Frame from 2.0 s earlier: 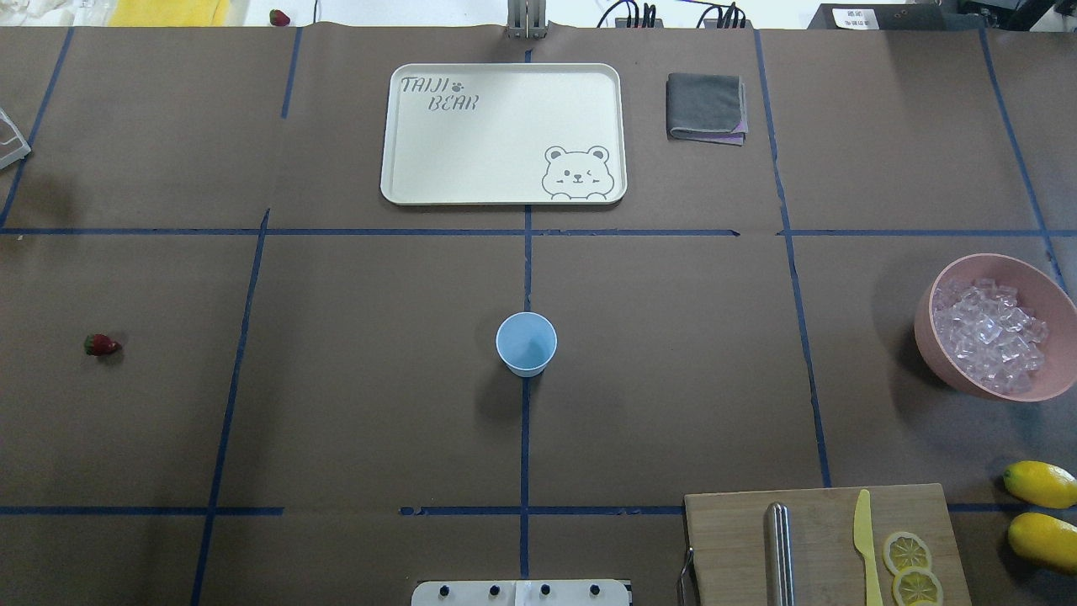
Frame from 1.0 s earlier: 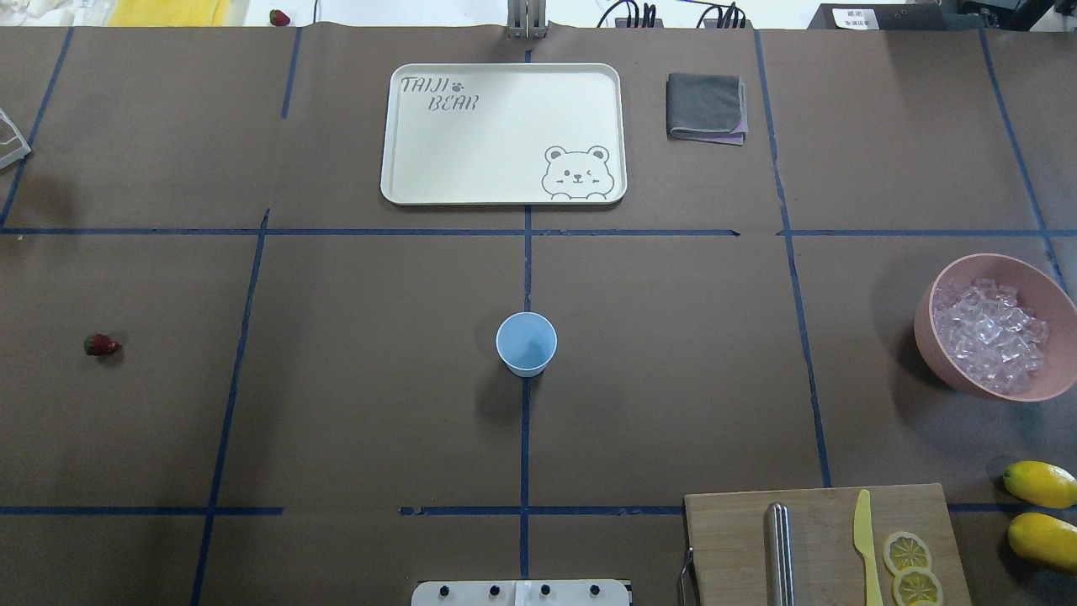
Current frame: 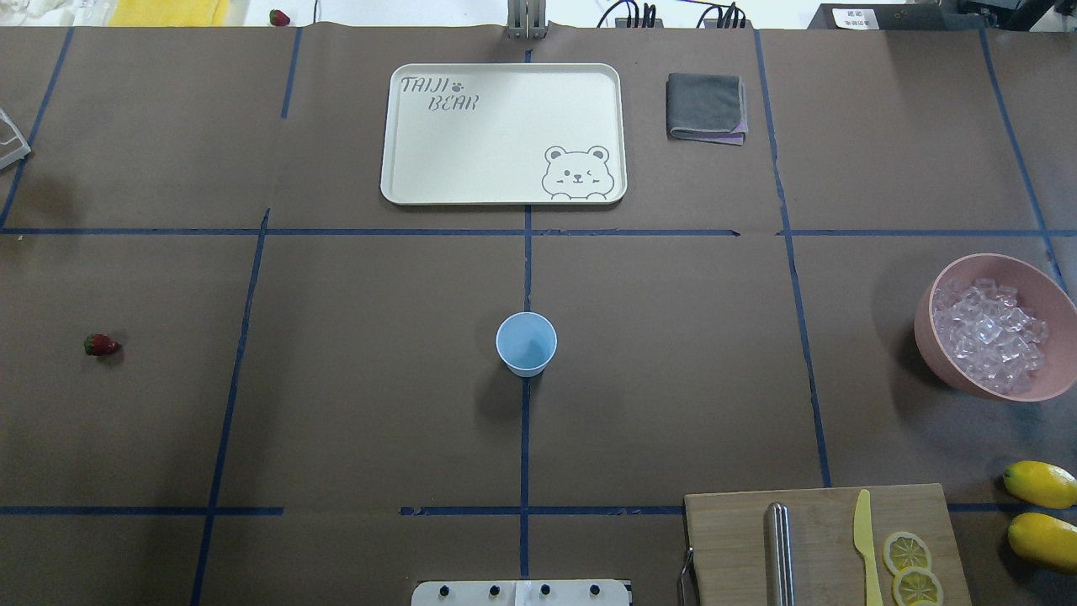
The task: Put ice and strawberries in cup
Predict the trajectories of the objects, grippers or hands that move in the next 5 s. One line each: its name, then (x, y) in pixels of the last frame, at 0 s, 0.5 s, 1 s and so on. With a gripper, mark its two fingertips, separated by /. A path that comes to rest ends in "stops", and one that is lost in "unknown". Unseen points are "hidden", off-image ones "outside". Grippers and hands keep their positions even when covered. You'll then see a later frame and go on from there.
black robot gripper: outside outside outside (1033, 239)/(1038, 251) (1007, 243)/(1012, 254) (1014, 268)/(1016, 280) (1000, 291)/(1005, 303) (993, 301)/(1000, 313) stops

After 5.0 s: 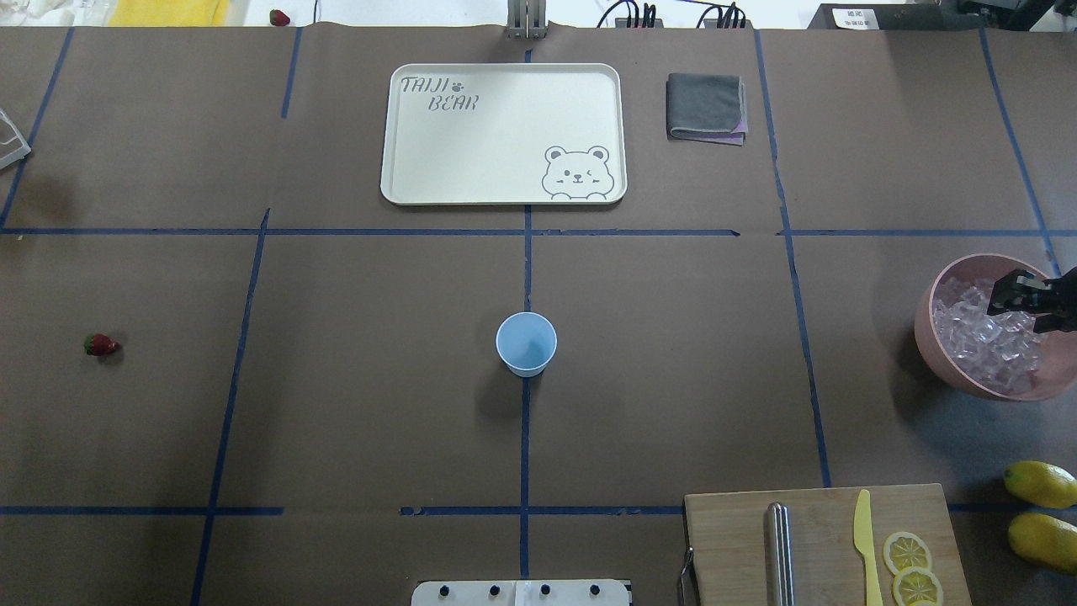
clear ice cube: (1006, 313) (1006, 313) (1006, 311) (1005, 304) (998, 295) (903, 265) (788, 265) (658, 294) (557, 314) (526, 328) (528, 342)
black robot gripper: (989, 306)/(1001, 316) (996, 304)/(1006, 315) (1000, 300)/(1008, 312) (997, 292)/(1005, 304) (987, 282)/(994, 294) (891, 254)/(900, 266) (773, 256)/(784, 266) (642, 284)/(654, 294) (544, 305)/(555, 314) (515, 318)/(526, 326) (522, 322)/(535, 331)

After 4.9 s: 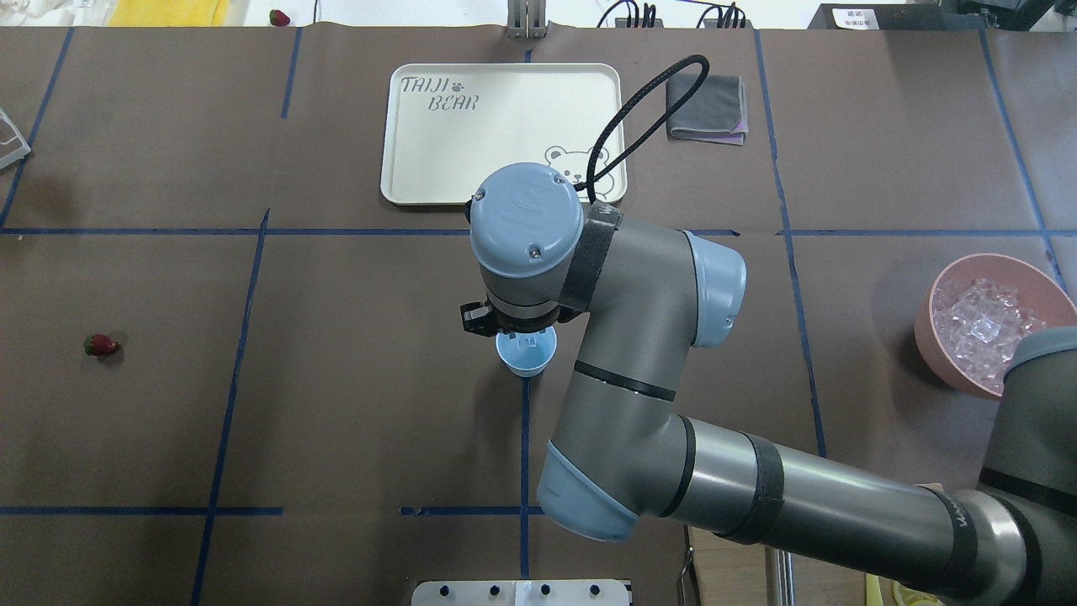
black robot gripper: (517, 327)/(530, 335) (543, 303)/(555, 313) (569, 280)/(579, 292) (629, 260)/(638, 274) (813, 263)/(824, 278) (950, 288)/(964, 302) (999, 302)/(1011, 316) (991, 320)/(1005, 333) (979, 335)/(991, 347) (974, 339)/(984, 350) (971, 325)/(981, 336)

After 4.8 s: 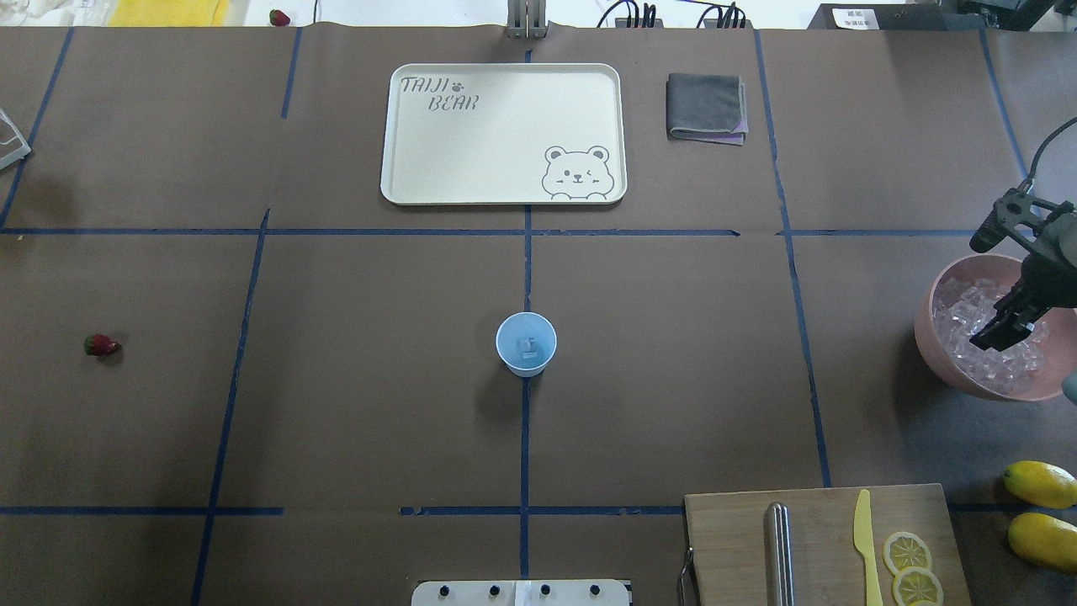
clear ice cube: (979, 347) (981, 317) (983, 288) (984, 258) (845, 265) (711, 279) (636, 303) (561, 328) (518, 344) stops
black robot gripper: (971, 340)/(981, 350) (972, 309)/(981, 320) (972, 278)/(981, 289) (973, 247)/(981, 258) (832, 254)/(841, 266) (698, 268)/(706, 279) (625, 289)/(634, 299) (551, 310)/(561, 319) (508, 315)/(518, 324) (508, 299)/(518, 311) (670, 285)/(680, 302)

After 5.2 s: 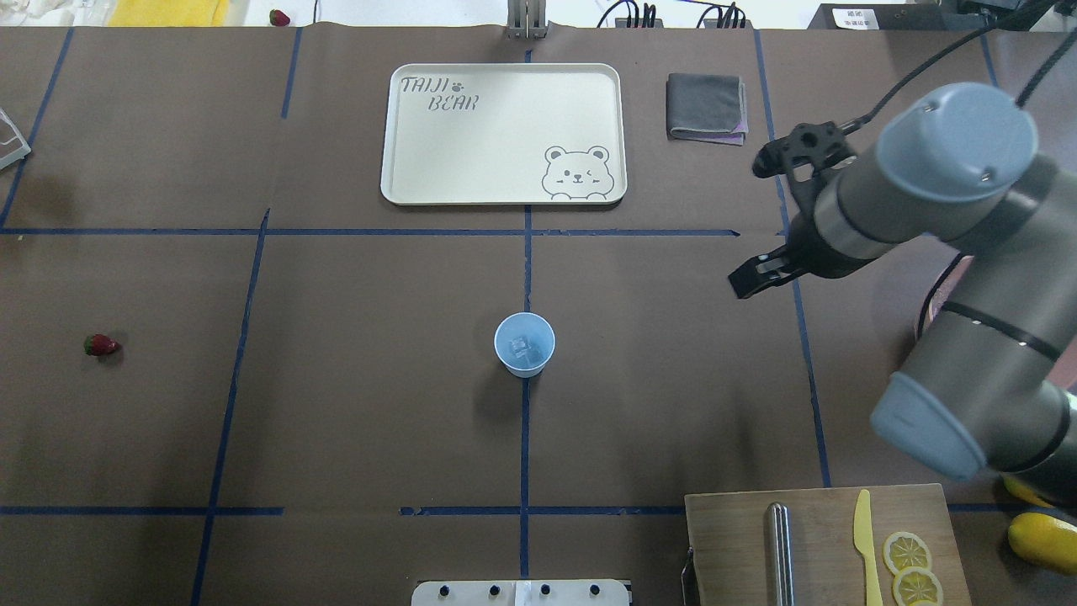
clear ice cube: hidden hidden (1001, 360) (1001, 360) (1001, 360) (1001, 360) (1001, 360) (1001, 360) (1001, 360) (991, 340) (897, 278)
black robot gripper: (730, 279)/(740, 298) (876, 289)/(888, 305) (977, 301)/(989, 314) (982, 315)/(993, 329) (986, 329)/(996, 343) (986, 341)/(996, 355) (986, 353)/(996, 367) (990, 352)/(999, 365) (994, 349)/(1003, 361) (985, 331)/(993, 343) (890, 270)/(897, 282)

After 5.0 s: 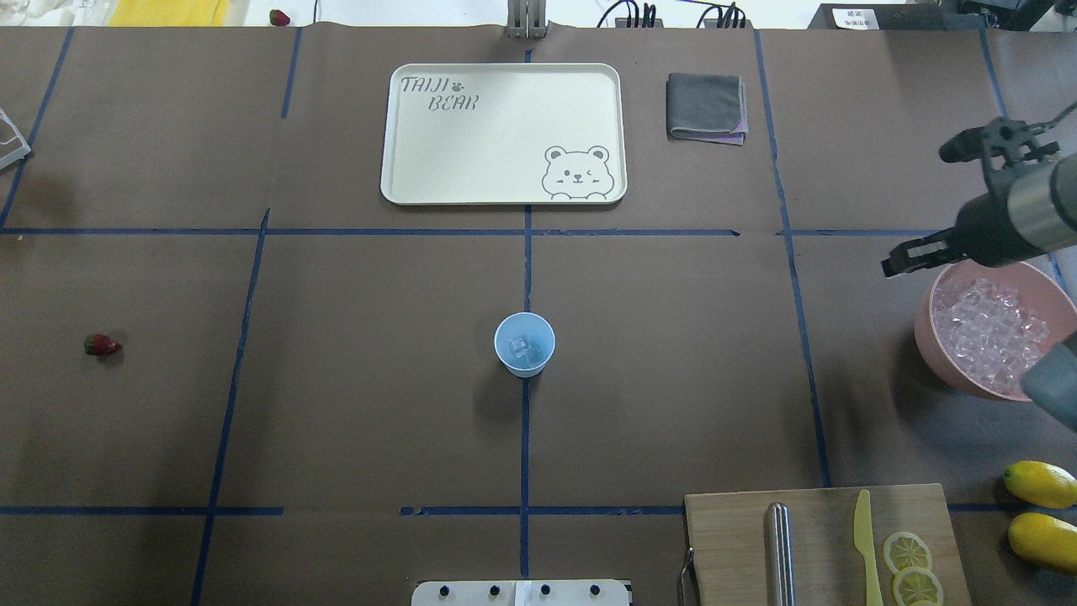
clear ice cube: (889, 273) (702, 287) (522, 301) hidden hidden (527, 353) stops
black robot gripper: (882, 264)/(889, 276) (695, 278)/(701, 291) (515, 292)/(520, 305) (506, 314)/(514, 325) (504, 324)/(514, 337) (488, 312)/(497, 326) (518, 273)/(524, 288) (626, 226)/(634, 241) (818, 193)/(829, 207) outside outside

